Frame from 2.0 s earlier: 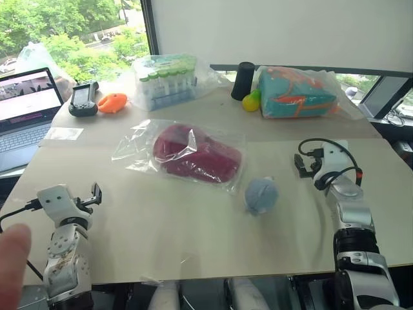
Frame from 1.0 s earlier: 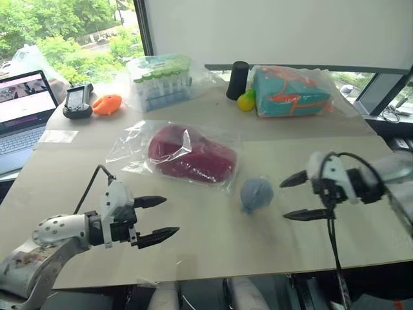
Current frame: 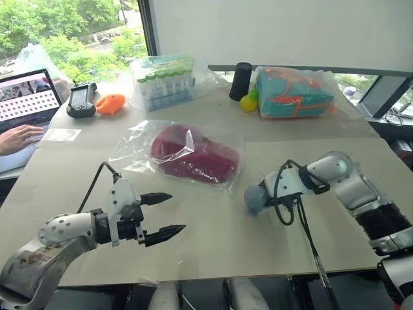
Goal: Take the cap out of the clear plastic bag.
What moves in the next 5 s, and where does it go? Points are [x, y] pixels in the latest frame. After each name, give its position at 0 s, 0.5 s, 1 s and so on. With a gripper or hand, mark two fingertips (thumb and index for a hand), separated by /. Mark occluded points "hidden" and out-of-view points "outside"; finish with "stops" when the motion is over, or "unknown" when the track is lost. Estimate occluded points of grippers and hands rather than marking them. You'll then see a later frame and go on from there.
blue plush toy: [259, 198] [252, 194] hidden hidden hidden hidden [314, 138] [320, 141] stops
red baseball cap: [194, 154] [194, 154] [194, 154] [194, 154] [194, 154] [194, 154] [194, 154] [194, 154] [196, 154] [202, 154] [203, 155]
clear plastic bag: [181, 155] [181, 155] [181, 155] [181, 155] [181, 155] [181, 155] [181, 155] [181, 155] [183, 155] [191, 154] [193, 155]
left gripper: [173, 196]/[186, 225] [173, 197]/[187, 226] [176, 198]/[190, 227] [177, 203]/[191, 233] [177, 205]/[192, 235] [177, 203]/[192, 232] [178, 200]/[193, 229] [172, 182]/[183, 213] [186, 169]/[193, 197] [208, 166]/[207, 192] [204, 157]/[202, 183]
right gripper: [252, 187]/[256, 206] [250, 188]/[252, 198] [288, 129]/[283, 136] [301, 129]/[295, 136] [302, 118]/[284, 126] [285, 144]/[268, 166] [247, 154]/[248, 181] [255, 166]/[249, 193] [250, 186]/[241, 213] [248, 181]/[237, 208] [252, 178]/[240, 204]
human hand on the left: [40, 139]/[46, 132] [20, 168]/[22, 160] [19, 166]/[20, 157] outside outside outside outside outside outside outside outside
human hand on the right: outside outside [65, 94]/[121, 43] [94, 95]/[138, 39] outside outside outside outside outside outside outside

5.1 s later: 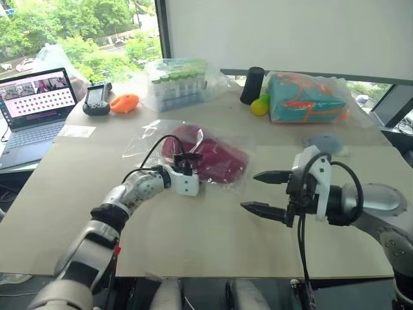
red baseball cap: [203, 155] [210, 151] [211, 147] [206, 142] [196, 140] [205, 138] [202, 138] [199, 138] [199, 138] [199, 136] [195, 139]
clear plastic bag: [193, 155] [199, 151] [201, 148] [196, 145] [186, 142] [195, 140] [192, 140] [190, 141] [189, 139] [190, 139] [183, 141]
left gripper: [203, 156]/[201, 181] [212, 153]/[211, 176] [217, 153]/[217, 169] [211, 160]/[211, 164] [181, 163]/[180, 166] [154, 155]/[152, 158] [186, 156]/[185, 169] [219, 156]/[217, 180] [223, 158]/[222, 172] [223, 164]/[223, 168] [208, 169]/[208, 172]
right gripper: [252, 177]/[240, 203] [252, 173]/[239, 198] [252, 169]/[237, 194] [251, 168]/[236, 192] [249, 169]/[234, 194] [244, 170]/[229, 194] [244, 169]/[230, 192] stops

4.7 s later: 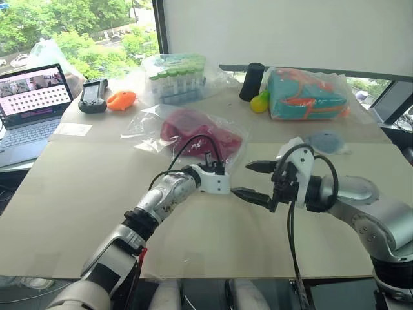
red baseball cap: [199, 136] [192, 140] [168, 148] [163, 150] [161, 150] [158, 150] [157, 149] [154, 146] stops
clear plastic bag: [190, 139] [179, 143] [161, 150] [155, 147] [152, 145] [149, 143] [147, 141] [146, 139] [148, 139] stops
left gripper: [223, 164]/[223, 168] [199, 172]/[197, 175] [145, 178]/[144, 180] [137, 169]/[126, 191] [144, 168]/[142, 192] [151, 167]/[157, 192] [158, 160]/[170, 186] [157, 145]/[172, 170] [141, 140]/[157, 164] [138, 138]/[155, 158] [139, 132]/[146, 136]
right gripper: [245, 166]/[230, 190] [244, 167]/[229, 190] [240, 165]/[226, 189] [237, 163]/[223, 187] [232, 164]/[220, 188] [228, 165]/[216, 189] [223, 164]/[212, 188] [221, 164]/[210, 188] [220, 167]/[208, 190] [219, 166]/[206, 189] [213, 165]/[201, 188]

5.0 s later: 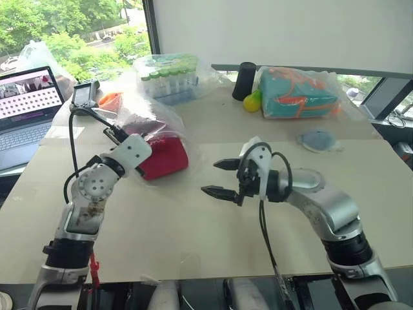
red baseball cap: [154, 145] [154, 145] [155, 144] [155, 144] [155, 142] [160, 144] [176, 156] [192, 166] [225, 134] [243, 68] [243, 75]
clear plastic bag: [150, 137] [150, 136] [151, 136] [152, 136] [153, 137] [153, 137] [156, 137] [156, 137] [156, 138] [161, 138] [187, 157]
left gripper: [139, 132]/[146, 136] [137, 125]/[143, 129] [141, 124]/[146, 128] [144, 124]/[149, 128] [146, 127]/[151, 130] [149, 131]/[154, 135] [151, 133]/[155, 136] [152, 134]/[156, 136] [154, 134]/[158, 137] [163, 142]/[167, 146] [175, 167]/[176, 170]
right gripper: [213, 165]/[201, 188] [192, 161]/[177, 186] [179, 155]/[171, 180] [169, 152]/[165, 174] [168, 157]/[166, 167] [173, 161]/[171, 165] [198, 165]/[197, 169] [225, 160]/[223, 164] [278, 121]/[276, 125] [301, 61]/[298, 67] [273, 76]/[271, 80]

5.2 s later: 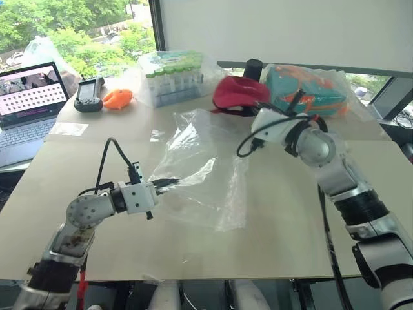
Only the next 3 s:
red baseball cap: [242, 98] [247, 106] [234, 150] [236, 148] stops
clear plastic bag: [201, 169] [199, 158] [188, 160] [190, 163] [189, 165] stops
left gripper: [179, 180]/[179, 182] [177, 181]/[177, 183] [180, 179]/[179, 181] [177, 179]/[177, 182] [176, 179]/[182, 201] [144, 175]/[157, 195] [71, 156]/[99, 151]
right gripper: [257, 101]/[255, 105] [257, 119]/[254, 123] [233, 176]/[230, 178] [247, 169]/[226, 183] [249, 169]/[227, 186] [268, 160]/[244, 177] [307, 133]/[280, 143]

